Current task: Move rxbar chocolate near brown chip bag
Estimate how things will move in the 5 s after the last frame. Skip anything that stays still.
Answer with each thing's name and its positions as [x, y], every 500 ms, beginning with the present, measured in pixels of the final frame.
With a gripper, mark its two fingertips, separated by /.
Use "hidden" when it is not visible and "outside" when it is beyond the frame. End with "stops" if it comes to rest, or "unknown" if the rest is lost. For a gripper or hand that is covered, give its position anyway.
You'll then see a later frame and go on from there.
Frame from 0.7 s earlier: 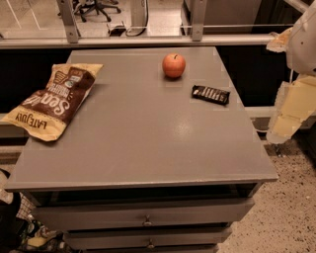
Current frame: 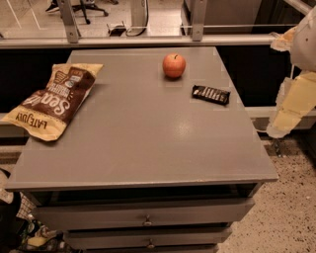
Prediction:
robot gripper with yellow fingers: [273, 133]/[273, 45] [268, 121]/[275, 46] [263, 108]/[277, 47] [245, 113]/[260, 61] [234, 114]/[247, 68] [223, 116]/[235, 73] [215, 118]/[227, 77] [211, 117]/[222, 80] [209, 115]/[219, 82] [208, 107]/[215, 85] [208, 101]/[211, 87]

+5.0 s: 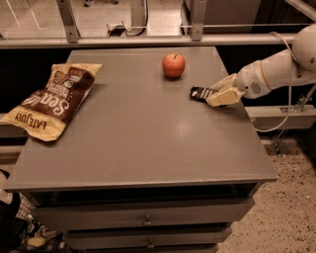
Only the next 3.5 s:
black chocolate rxbar: [209, 96] [205, 92] [184, 91] [155, 92] [122, 100] [92, 108] [80, 107] [78, 106]
robot gripper with yellow fingers: [208, 101]/[211, 87] [205, 97]/[208, 82] [183, 97]/[187, 80] [154, 98]/[157, 79] [120, 107]/[124, 87] [90, 115]/[94, 95] [77, 115]/[81, 93] [75, 114]/[80, 93]

